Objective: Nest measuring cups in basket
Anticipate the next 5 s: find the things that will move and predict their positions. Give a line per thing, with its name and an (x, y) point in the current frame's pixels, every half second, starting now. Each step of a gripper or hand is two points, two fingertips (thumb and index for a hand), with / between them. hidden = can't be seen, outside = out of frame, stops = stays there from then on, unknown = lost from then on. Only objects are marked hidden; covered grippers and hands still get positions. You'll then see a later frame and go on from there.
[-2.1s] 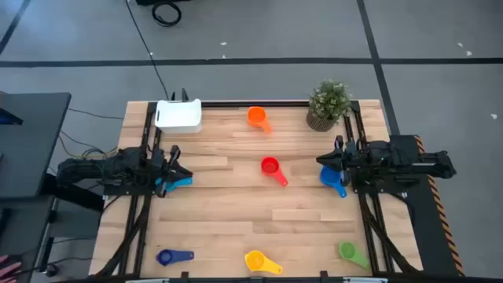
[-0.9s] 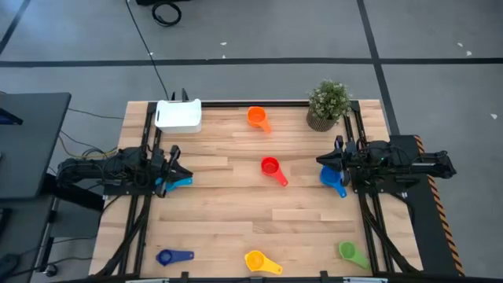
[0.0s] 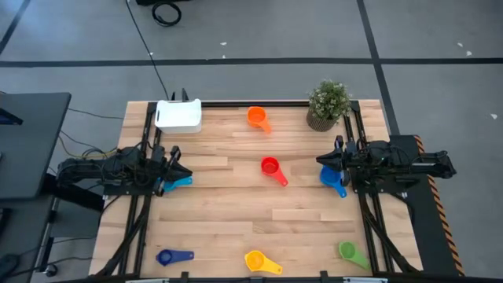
human hand: outside outside outside outside outside outside outside outside outside (218, 281)/(229, 272) (202, 274)/(232, 268)
robot's left gripper: (193, 173)/(192, 175) (193, 170)/(193, 172) (193, 158)/(193, 158) (201, 151)/(201, 151) (216, 134)/(216, 135) (224, 130)/(224, 131) (229, 125)/(232, 129) (244, 121)/(247, 127) (252, 113)/(253, 119) (251, 120)/(251, 126) (251, 117)/(250, 123)
robot's right gripper: (316, 160)/(316, 158) (316, 160)/(316, 158) (318, 156)/(318, 155) (327, 153)/(326, 152) (333, 144)/(333, 143) (332, 142)/(332, 141) (330, 137)/(330, 137) (323, 133)/(323, 133) (316, 134)/(316, 133) (315, 129)/(315, 129) (316, 125)/(316, 124)

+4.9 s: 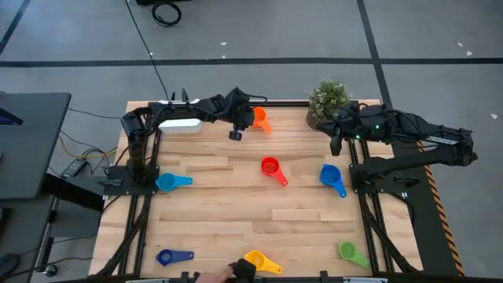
orange measuring cup: (259, 119) (259, 119) (266, 113) (269, 112) (270, 112) (270, 112) (270, 112) (269, 112) (268, 112) (265, 112) (260, 114)
human hand: (201, 275)/(232, 268) (203, 271)/(233, 267) (212, 265)/(242, 262) (221, 261)/(253, 257) (224, 266)/(256, 255) (221, 272)/(253, 258) (219, 270)/(250, 257) (217, 267)/(247, 255) (214, 265)/(245, 254) (211, 269)/(242, 258) (209, 276)/(239, 263)
robot's left gripper: (252, 118)/(251, 124) (252, 118)/(250, 124) (253, 117)/(251, 123) (266, 110)/(264, 116) (269, 110)/(268, 116) (265, 113)/(265, 119) (264, 114)/(264, 119) (261, 112)/(261, 117) (261, 114)/(260, 118) (258, 116)/(258, 117) (252, 113)/(252, 114)

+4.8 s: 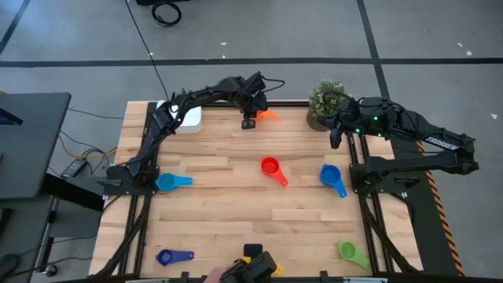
orange measuring cup: (263, 112) (254, 117) (248, 130) (246, 145) (248, 156) stops
robot's left gripper: (255, 116)/(255, 116) (243, 113)/(243, 113) (241, 134)/(241, 134) (240, 146)/(241, 146) (245, 164)/(245, 165) (244, 161)/(245, 163) (244, 158)/(245, 161) (240, 141)/(242, 145) (221, 144)/(223, 148) (218, 146)/(220, 150) (216, 146)/(217, 150)
robot's right gripper: (317, 119)/(317, 119) (315, 125)/(315, 124) (315, 125)/(315, 125) (315, 127)/(315, 126) (315, 127)/(315, 126) (315, 127)/(315, 126) (314, 125)/(315, 124) (313, 125)/(313, 124) (313, 125)/(313, 124) (298, 134)/(298, 134) (301, 139)/(302, 136)

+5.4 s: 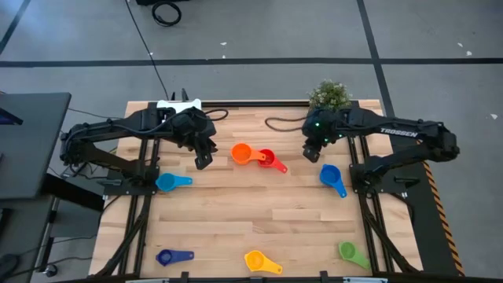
blue measuring cup: (332, 179) (333, 179) (333, 179) (332, 179) (324, 178) (303, 165) (278, 149) (256, 148) (249, 152) stops
robot's left gripper: (216, 146)/(218, 150) (217, 146)/(218, 150) (217, 145)/(218, 150) (218, 145)/(219, 149) (218, 145)/(219, 149) (215, 146)/(217, 150) (211, 148)/(212, 152) (202, 143)/(203, 148) stops
robot's right gripper: (303, 148)/(306, 144) (324, 159)/(326, 155) (332, 168)/(334, 164) (329, 172)/(331, 167) (325, 169)/(325, 168) (308, 157)/(308, 157) (275, 139)/(275, 138) (251, 139)/(251, 139) (244, 143)/(244, 142) (244, 145)/(243, 140) (257, 140)/(258, 135)

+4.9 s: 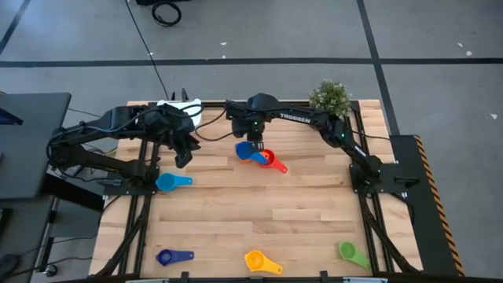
orange measuring cup: (250, 153) (250, 153) (250, 153) (250, 153) (250, 153) (252, 152) (255, 151) (261, 149) (266, 148) stops
red measuring cup: (270, 160) (270, 160) (270, 160) (271, 161) (274, 161) (277, 156) (281, 150) (290, 150) (295, 152) (295, 150) (295, 142)
blue measuring cup: (249, 153) (249, 153) (249, 153) (249, 152) (250, 152) (251, 150) (252, 149) (259, 148) (267, 148) (267, 146) (267, 143)
robot's right gripper: (253, 140)/(253, 134) (266, 143)/(268, 139) (271, 152)/(274, 148) (267, 151)/(269, 147) (274, 158)/(276, 154) (278, 153)/(279, 152) (278, 146)/(278, 146) (289, 147)/(289, 147) (293, 149)/(293, 149) (292, 145)/(292, 145) (294, 136)/(294, 136)

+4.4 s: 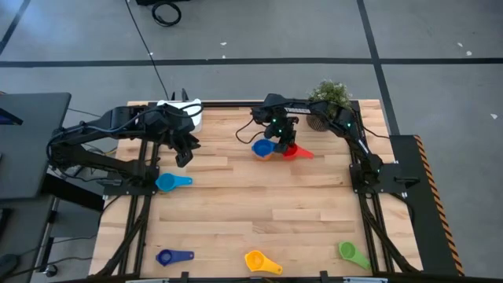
red measuring cup: (295, 152) (295, 143) (296, 135) (287, 136) (278, 136) (271, 137) (272, 142) stops
robot's left gripper: (199, 142)/(201, 146) (199, 142)/(201, 146) (200, 141)/(202, 145) (201, 141)/(203, 145) (201, 141)/(203, 145) (201, 140)/(203, 144) (201, 140)/(203, 144) (201, 140)/(203, 144) (207, 131)/(210, 135) (212, 119)/(215, 122) (232, 115)/(234, 118)
robot's right gripper: (292, 148)/(292, 148) (294, 136)/(294, 136) (290, 130)/(290, 130) (268, 129)/(268, 129) (270, 131)/(270, 130) (265, 130)/(265, 129) (268, 137)/(268, 137) (272, 140)/(272, 137) (278, 140)/(278, 138) (280, 133)/(280, 133) (296, 133)/(296, 133)

